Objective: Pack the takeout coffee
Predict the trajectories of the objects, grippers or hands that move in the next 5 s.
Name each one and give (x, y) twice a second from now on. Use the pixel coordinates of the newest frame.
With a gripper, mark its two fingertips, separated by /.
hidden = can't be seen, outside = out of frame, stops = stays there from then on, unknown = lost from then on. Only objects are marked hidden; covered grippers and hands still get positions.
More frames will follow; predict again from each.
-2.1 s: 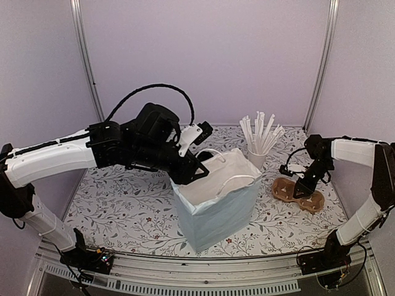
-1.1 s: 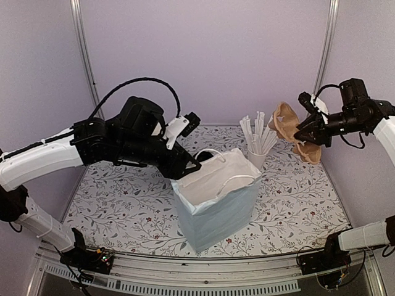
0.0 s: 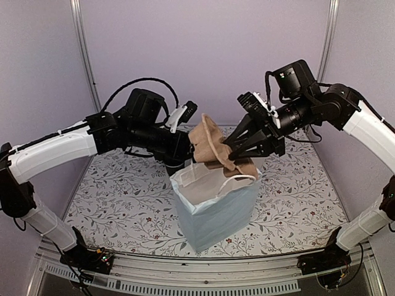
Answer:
light blue paper bag: (216, 199) (216, 199) (216, 199) (218, 200) (227, 203) (234, 203) (238, 203) stops
brown cardboard cup carrier: (222, 152) (203, 161) (208, 169) (214, 177) (222, 188) (226, 196) (232, 205) hidden hidden hidden hidden
robot's left gripper: (197, 149)/(204, 151) (200, 155)/(206, 157) (190, 145)/(199, 148) (170, 137)/(180, 140) (159, 135)/(170, 137) (159, 138)/(170, 140) (160, 143)/(170, 146) (161, 145)/(171, 148) (164, 146)/(174, 149) (182, 143)/(190, 149) (213, 141)/(221, 149)
robot's right gripper: (230, 156)/(225, 147) (210, 165)/(206, 158) (210, 169)/(207, 161) (216, 181)/(213, 173) (226, 192)/(223, 184) (233, 203)/(230, 195) (237, 212)/(235, 205) (236, 217)/(234, 210) (236, 215)/(231, 199) (230, 197)/(225, 178) (234, 164)/(229, 140)

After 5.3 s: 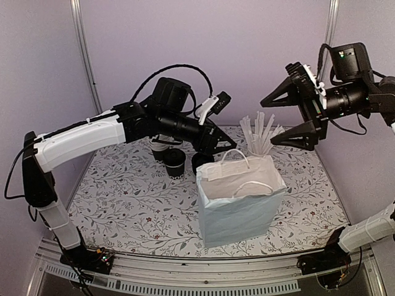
light blue paper bag: (239, 200) (239, 200) (239, 200) (230, 190) (204, 162) (195, 165) (196, 167) (196, 171) (203, 186) (209, 203) (207, 203)
robot's left gripper: (228, 139)/(236, 147) (216, 135)/(225, 148) (235, 145)/(241, 154) (225, 126)/(225, 126) (197, 95)/(197, 95) (188, 97)/(188, 97) (187, 102)/(187, 102) (184, 105)/(184, 105) (179, 105)/(193, 119) (169, 110)/(187, 129) (168, 147)/(179, 164)
robot's right gripper: (271, 143)/(260, 106) (272, 206)/(255, 176) (263, 191)/(256, 180) (237, 152)/(236, 152) (216, 111)/(216, 111) (209, 114)/(209, 114) (204, 119)/(204, 119) (204, 121)/(203, 120) (205, 137)/(200, 122) (221, 153)/(209, 124) (258, 152)/(256, 132)

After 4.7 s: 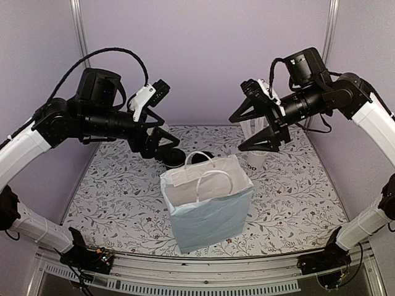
light blue paper bag: (207, 203) (207, 203) (199, 190) (199, 193) (207, 211) (215, 225) (215, 226) (198, 200) (172, 183) (147, 183) (140, 185)
brown cardboard cup carrier: hidden hidden (191, 191) (191, 194) hidden hidden (204, 208) (191, 199) hidden hidden hidden
robot's left gripper: (164, 124)/(178, 143) (174, 154)/(183, 167) (186, 163)/(186, 163) (183, 170)/(183, 170) (196, 197)/(196, 197) (203, 214)/(203, 214) (208, 230)/(208, 230) (178, 174)/(178, 174) (155, 159)/(155, 159) (124, 160)/(124, 160) (103, 164)/(106, 164)
robot's right gripper: (239, 148)/(231, 121) (268, 154)/(269, 137) (268, 156)/(270, 139) (268, 156)/(270, 140) (268, 156)/(269, 140) (267, 157)/(268, 141) (267, 157)/(268, 141) (267, 159)/(268, 142) (264, 155)/(264, 140) (231, 152)/(230, 138) (184, 158)/(189, 142)

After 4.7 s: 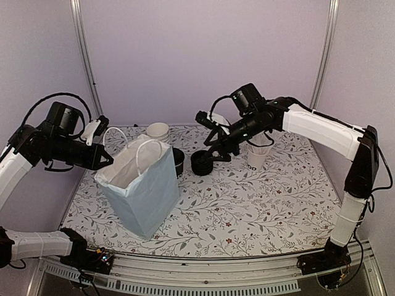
black lidded coffee cup: (175, 163) (175, 163) (175, 163) (173, 163) (173, 164) (188, 164) (224, 173) (252, 184) (255, 191) stops
robot's left gripper: (112, 161)/(112, 161) (95, 170)/(110, 171) (95, 172)/(111, 172) (97, 172)/(112, 172) (97, 171)/(112, 172) (101, 165)/(115, 166) (90, 134)/(110, 138) (87, 130)/(111, 133) (83, 128)/(106, 129) (91, 120)/(110, 120) (98, 131)/(114, 133)
robot's right gripper: (204, 160)/(206, 145) (175, 157)/(184, 141) (171, 164)/(181, 150) (166, 162)/(176, 149) (166, 161)/(175, 150) (180, 161)/(188, 149) (219, 179)/(225, 164) (251, 183)/(257, 168) (253, 189)/(259, 174) (255, 189)/(263, 170) (269, 187)/(265, 162)

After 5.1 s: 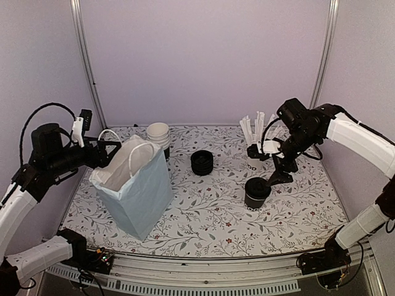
light blue paper bag: (135, 186) (135, 186) (135, 186) (135, 186) (135, 186) (135, 186) (135, 186) (135, 186) (135, 186) (149, 184) (164, 182)
black lidded coffee cup: (256, 193) (256, 193) (256, 192) (256, 193) (255, 191) (255, 189) (253, 188) (252, 189) (252, 188) (245, 156) (236, 121)
robot's left gripper: (104, 141)/(120, 144) (98, 138)/(115, 144) (98, 139)/(115, 145) (98, 139)/(116, 145) (95, 122)/(111, 119) (95, 149)/(111, 145) (85, 135)/(102, 136) (102, 147)/(118, 151) (117, 149)/(125, 150) (127, 147)/(127, 147) (168, 148)/(168, 148)
robot's right gripper: (268, 185)/(262, 160) (261, 194)/(253, 172) (261, 195)/(255, 177) (260, 195)/(255, 179) (261, 190)/(257, 172) (261, 190)/(258, 173) (260, 190)/(257, 173) (259, 190)/(255, 173) (258, 188)/(255, 172) (255, 173)/(252, 154) (254, 130)/(251, 107)

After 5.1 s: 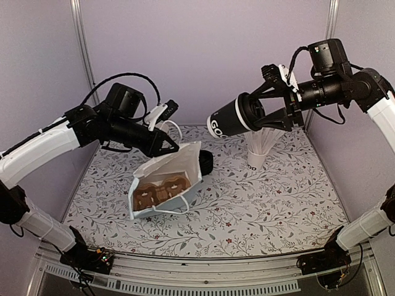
light blue paper bag: (167, 182) (197, 188) (201, 191) (210, 199) (214, 208) (213, 211) stops
brown cardboard cup carrier: (161, 193) (195, 198) (199, 205) (203, 207) stops
black lidded coffee cup: (235, 116) (220, 158) (221, 179) (226, 191) (232, 203) (229, 207) (223, 205) (223, 207) (225, 209) (228, 211) (221, 209)
robot's left gripper: (178, 149)/(178, 149) (203, 149)/(203, 149) (211, 152)/(211, 152) (210, 151)/(219, 157) (186, 136)/(198, 141) (196, 168)/(206, 173) (203, 170)/(210, 175) (208, 171)/(213, 176) (213, 170)/(215, 175) (212, 171)/(215, 176) (212, 173)/(214, 178)
robot's right gripper: (255, 124)/(251, 99) (243, 165)/(231, 135) (232, 190)/(220, 163) (239, 206)/(226, 183) (244, 211)/(231, 189) (240, 211)/(228, 190) (232, 207)/(221, 186) (224, 210)/(211, 187) (231, 220)/(218, 199) (239, 214)/(227, 193) (231, 208)/(220, 188)

